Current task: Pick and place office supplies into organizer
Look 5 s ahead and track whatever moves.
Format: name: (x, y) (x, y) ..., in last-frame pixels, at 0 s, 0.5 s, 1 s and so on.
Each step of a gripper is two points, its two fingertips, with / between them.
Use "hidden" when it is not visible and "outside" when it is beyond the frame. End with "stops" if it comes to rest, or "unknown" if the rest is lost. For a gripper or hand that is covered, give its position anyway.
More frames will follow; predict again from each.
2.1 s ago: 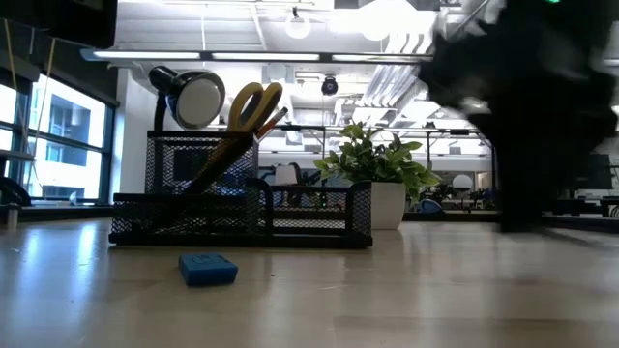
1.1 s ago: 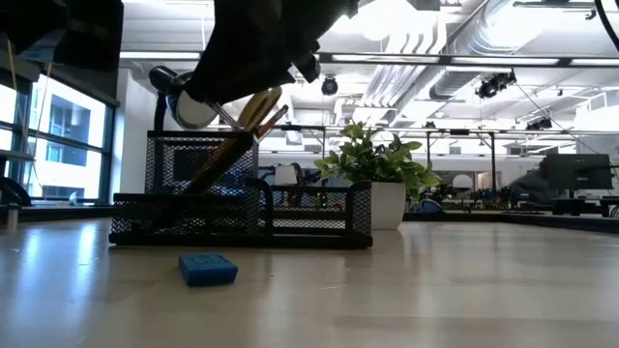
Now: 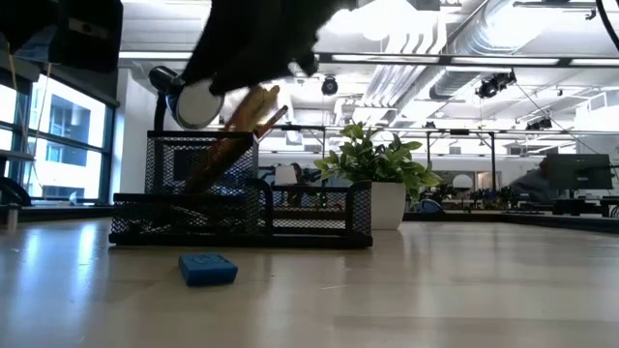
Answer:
blue eraser: (208, 269) (208, 269) (208, 269) (208, 269) (209, 269) (201, 269) (194, 270) (189, 265) (187, 252) (187, 252) (179, 248)
robot's left gripper: outside outside outside (214, 104)/(134, 107) (245, 207)/(180, 215) (212, 220)/(143, 227) (211, 220)/(137, 225) (206, 220)/(198, 221) (190, 140)/(175, 141) (186, 175)/(165, 175) (169, 207)/(149, 208)
robot's right gripper: (188, 81)/(211, 92) (296, 82)/(309, 104) (453, 22)/(445, 40) outside/(517, 12) outside/(541, 8) outside/(539, 8) outside/(536, 5) stops

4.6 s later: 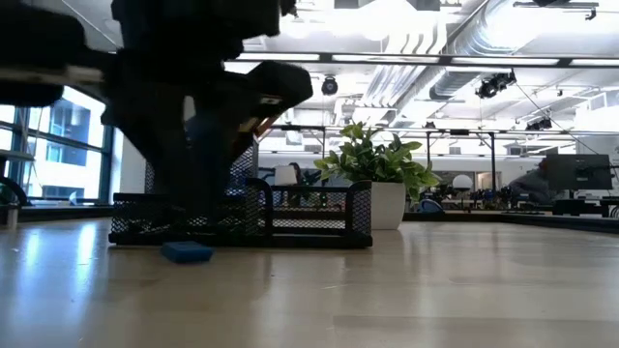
blue eraser: (187, 252) (177, 247) (177, 247) (187, 251) (187, 251) (187, 251) (184, 250) (183, 249) (183, 249) (183, 249) (171, 245)
robot's left gripper: (208, 177)/(190, 179) (180, 212)/(160, 214) (99, 228)/(72, 227) (147, 200)/(126, 200) (199, 199)/(181, 201) (181, 219)/(161, 222) (184, 222)/(148, 227) (203, 221)/(129, 233) (241, 172)/(184, 185) (235, 201)/(175, 218) (215, 211)/(148, 224)
robot's right gripper: outside/(538, 2) outside/(534, 1) outside/(534, 1) outside/(530, 0) outside outside outside outside stops

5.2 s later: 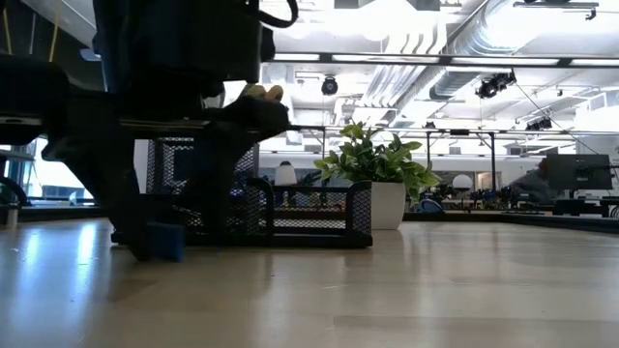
blue eraser: (162, 242) (183, 249) (188, 249) (191, 249) (191, 249) (192, 249) (192, 249) (185, 248) stops
robot's left gripper: (206, 215)/(136, 227) (209, 214)/(141, 227) (243, 176)/(190, 192) (224, 207)/(167, 225) (239, 186)/(183, 201) (235, 200)/(180, 218) (226, 204)/(167, 221) (207, 209)/(146, 224) (211, 207)/(152, 223) (233, 185)/(183, 202) (220, 196)/(166, 212)

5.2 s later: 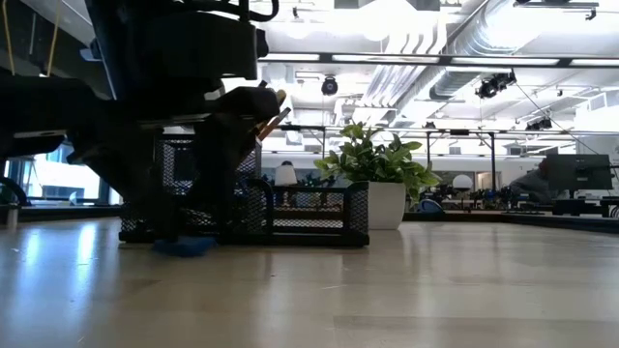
blue eraser: (185, 246) (181, 244) (159, 240) (162, 240) (170, 189) (180, 193) (189, 196) (199, 201) (205, 210) stops
robot's left gripper: (217, 197)/(162, 213) (213, 198)/(158, 213) (206, 203)/(147, 218) (170, 224)/(144, 229) (169, 166)/(166, 167) (202, 151)/(200, 152) (211, 162)/(196, 167) (214, 152)/(189, 161) (231, 3)/outside outside outside
robot's right gripper: outside outside outside outside/(519, 0) outside outside outside outside outside outside outside

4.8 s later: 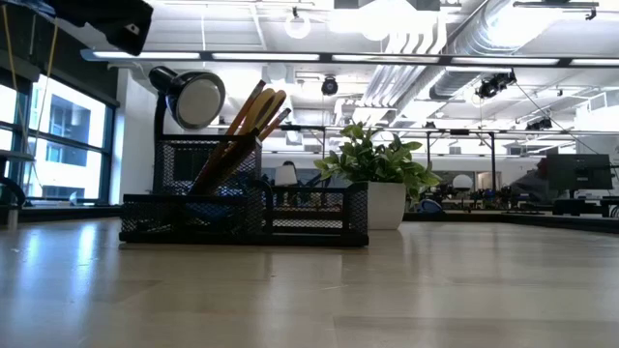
robot's left gripper: outside outside outside (113, 16)/(113, 16) (137, 41)/(137, 41) (158, 77)/(158, 77) (152, 62)/(152, 62) (157, 75)/(157, 75) (160, 85)/(160, 85) stops
robot's right gripper: outside outside (323, 15)/(323, 15) (363, 35)/(363, 35) (432, 75)/(432, 75) (463, 123)/(463, 123) (469, 114)/(469, 114) (476, 111)/(476, 111) stops

